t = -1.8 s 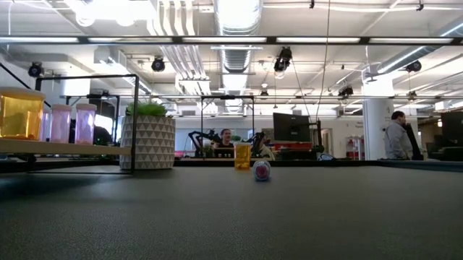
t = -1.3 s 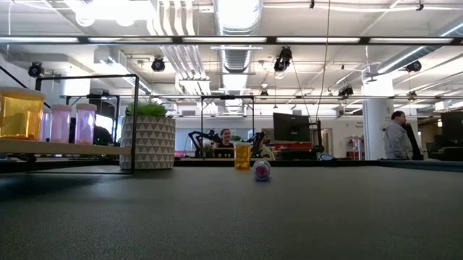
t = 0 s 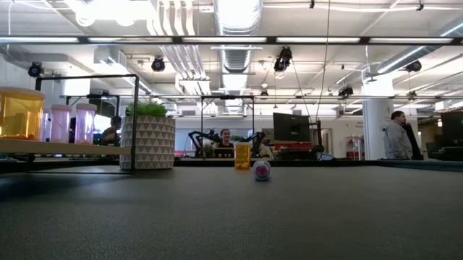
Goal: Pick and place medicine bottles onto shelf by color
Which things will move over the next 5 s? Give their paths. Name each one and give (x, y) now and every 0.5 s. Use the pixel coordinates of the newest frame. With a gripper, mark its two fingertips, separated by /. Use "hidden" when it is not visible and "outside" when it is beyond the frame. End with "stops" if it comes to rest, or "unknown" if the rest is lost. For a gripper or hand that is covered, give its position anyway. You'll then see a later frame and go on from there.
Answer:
blue bottle with red pills: (262, 170) (262, 170) (262, 170) (262, 170) (263, 170) (267, 170) (266, 125) (251, 39) (232, 7) (232, 3) (233, 2)
right gripper: outside outside (272, 112)/(307, 116) (258, 155)/(295, 157) (253, 174)/(285, 176) (259, 174)/(279, 175) (261, 129)/(276, 129) (247, 41)/(259, 46) (231, 6)/(239, 16) (233, 0)/(240, 11) (234, 0)/(241, 11)

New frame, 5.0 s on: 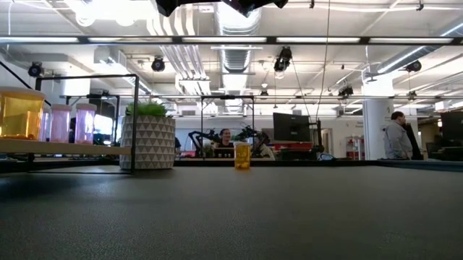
right gripper: (234, 0)/(241, 11) (234, 0)/(243, 12) outside outside outside (320, 8)/(320, 23) stops

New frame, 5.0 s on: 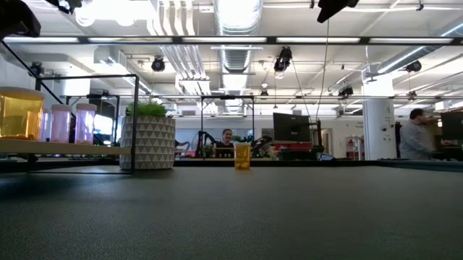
left gripper: outside outside (146, 32)/(150, 15) (185, 59)/(192, 47) (223, 86)/(234, 78) (238, 105)/(250, 100) (237, 118)/(250, 114) (236, 131)/(250, 129) (236, 131)/(251, 129) (235, 132)/(253, 130) (235, 134)/(254, 132)
right gripper: (318, 6)/(318, 22) (297, 43)/(303, 53) (285, 70)/(294, 77) (287, 83)/(296, 88) (289, 97)/(297, 100) (300, 98)/(307, 103) (317, 92)/(322, 100) (335, 86)/(338, 97) stops

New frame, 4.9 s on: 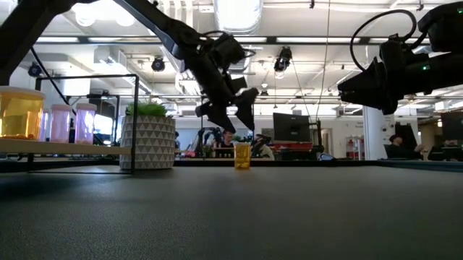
amber medicine bottle: (242, 156) (243, 156) (243, 156) (246, 138) (235, 89) (195, 60) (135, 86) (82, 108) (63, 113) (56, 115) (53, 114)
left gripper: (235, 133)/(254, 131) (235, 139)/(252, 138) (235, 145)/(251, 145) (239, 129)/(252, 127) (227, 77)/(238, 73) (185, 47)/(193, 38) (127, 69)/(137, 61) (77, 87)/(88, 80) (60, 93)/(72, 88) (52, 96)/(64, 90) (47, 94)/(60, 89)

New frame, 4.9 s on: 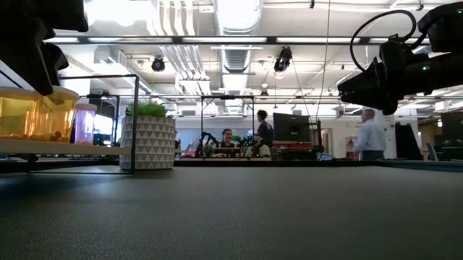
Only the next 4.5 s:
left gripper: (48, 95)/(61, 90) (43, 92)/(59, 87) (39, 89)/(58, 86) (61, 43)/(76, 61) (108, 7)/(99, 0) (100, 1)/(87, 0) (97, 3)/(82, 0) (104, 18)/(89, 1) (109, 31)/(95, 10) (111, 35)/(97, 14)

